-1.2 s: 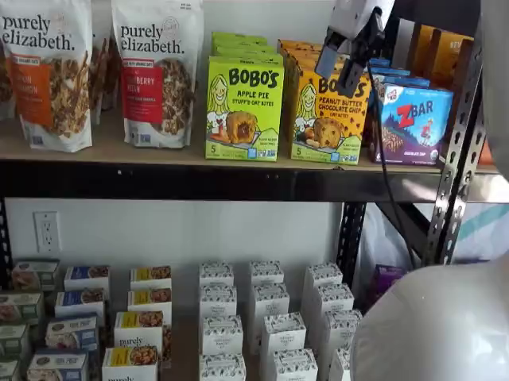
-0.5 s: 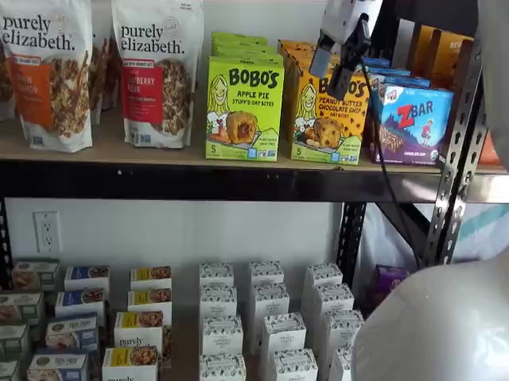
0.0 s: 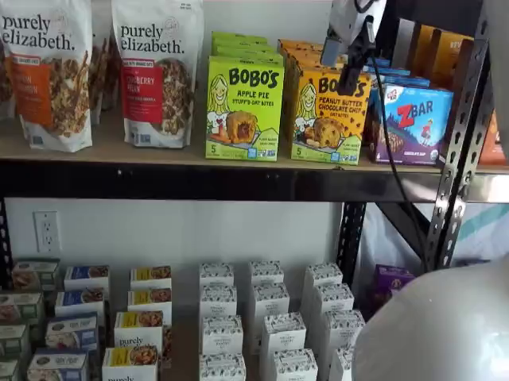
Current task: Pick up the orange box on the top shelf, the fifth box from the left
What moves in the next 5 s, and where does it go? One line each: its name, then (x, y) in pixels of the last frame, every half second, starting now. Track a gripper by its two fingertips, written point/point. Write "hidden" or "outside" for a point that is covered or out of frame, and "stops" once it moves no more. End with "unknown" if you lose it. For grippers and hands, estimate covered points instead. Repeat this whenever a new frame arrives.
robot gripper: (327, 64)/(344, 94) (332, 58)/(351, 84) (330, 54)/(347, 79) (329, 58)/(346, 82) (329, 61)/(346, 85) (331, 63)/(347, 88) (330, 68)/(347, 88) (332, 68)/(348, 91) (332, 75)/(348, 98) (329, 83)/(344, 106) (328, 85)/(343, 109)

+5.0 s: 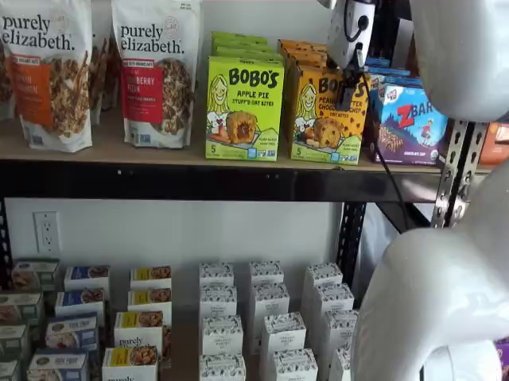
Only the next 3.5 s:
orange Bobo's peanut butter chocolate chip box: (328, 113) (328, 113) (328, 113) (329, 113) (330, 113) (331, 113) (338, 114) (349, 115)
robot gripper: (328, 85)/(343, 109) (333, 94)/(340, 108) (334, 96)/(340, 108) (335, 95)/(340, 107) (335, 95)/(340, 107) (335, 95)/(340, 107) (342, 95)/(348, 107) (353, 95)/(360, 108)

